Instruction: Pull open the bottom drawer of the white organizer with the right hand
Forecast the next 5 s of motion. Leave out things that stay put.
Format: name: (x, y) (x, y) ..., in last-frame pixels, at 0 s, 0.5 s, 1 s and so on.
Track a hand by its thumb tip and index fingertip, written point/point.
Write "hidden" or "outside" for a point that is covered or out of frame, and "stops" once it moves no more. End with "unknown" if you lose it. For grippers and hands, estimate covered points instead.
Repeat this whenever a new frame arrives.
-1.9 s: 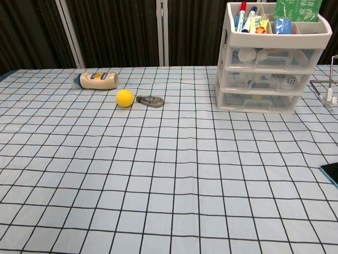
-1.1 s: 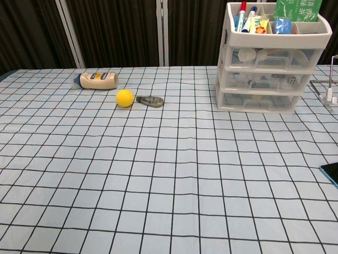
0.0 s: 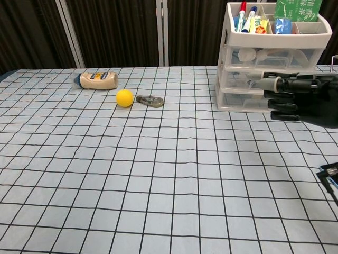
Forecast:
white drawer organizer: (270, 58) (270, 58) (270, 58) (270, 58) (270, 58) (270, 58) (269, 58) (266, 59) (263, 59) (262, 59) (257, 60)
clear plastic drawer: (264, 80) (264, 80) (264, 80) (264, 80) (264, 80) (263, 80) (262, 80) (258, 81) (256, 84) (255, 90) (252, 95)
small white cylinder: (256, 77) (256, 77) (256, 77) (256, 77) (256, 77) (256, 77) (254, 77) (251, 78) (249, 81) (248, 86) (244, 91)
right robot hand: (254, 84)/(248, 76) (253, 81)/(257, 85) (253, 89)/(256, 89) (254, 88)/(256, 88) (254, 85)/(256, 86) (252, 85)/(254, 86) (248, 87)/(250, 86) (242, 89)/(244, 87) (241, 93)/(239, 90) (242, 101)/(237, 98) (241, 108)/(233, 104)

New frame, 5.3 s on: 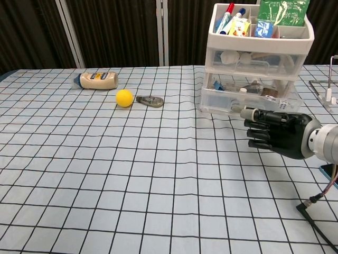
clear plastic drawer: (250, 97) (247, 103) (246, 105) (246, 105) (246, 105) (246, 105) (246, 107) (245, 110) stops
small white cylinder: (242, 94) (239, 99) (239, 101) (239, 101) (239, 101) (239, 101) (239, 102) (239, 104) stops
right robot hand: (240, 113)/(231, 108) (238, 123)/(227, 116) (239, 125)/(225, 114) (239, 121)/(224, 96) (255, 119)/(242, 90) (264, 121)/(257, 102) (265, 125)/(258, 115) (266, 128)/(257, 119) (262, 127)/(253, 105) (256, 100)/(243, 71) (250, 68)/(233, 41)

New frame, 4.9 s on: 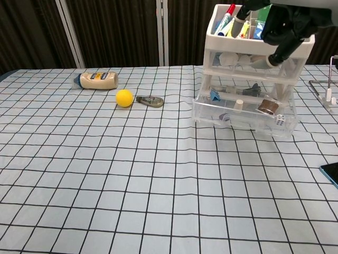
right robot hand: (251, 65)/(234, 36) (248, 80)/(228, 60) (251, 83)/(233, 69) (236, 95)/(226, 84) (237, 100)/(225, 88) (239, 102)/(228, 91) (238, 105)/(227, 92) (239, 105)/(224, 93) (245, 108)/(227, 96) (245, 108)/(231, 98) (244, 108)/(234, 100)

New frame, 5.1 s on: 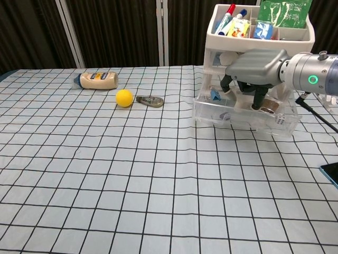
small white cylinder: (238, 106) (238, 106) (238, 106) (239, 101) (248, 82) (288, 59) (330, 50) hidden hidden hidden hidden
right robot hand: (244, 108)/(234, 101) (242, 107)/(236, 102) (241, 107)/(236, 102) (242, 102)/(236, 97) (252, 85)/(245, 78) (292, 64)/(286, 53) (336, 55)/(330, 43) outside outside outside outside

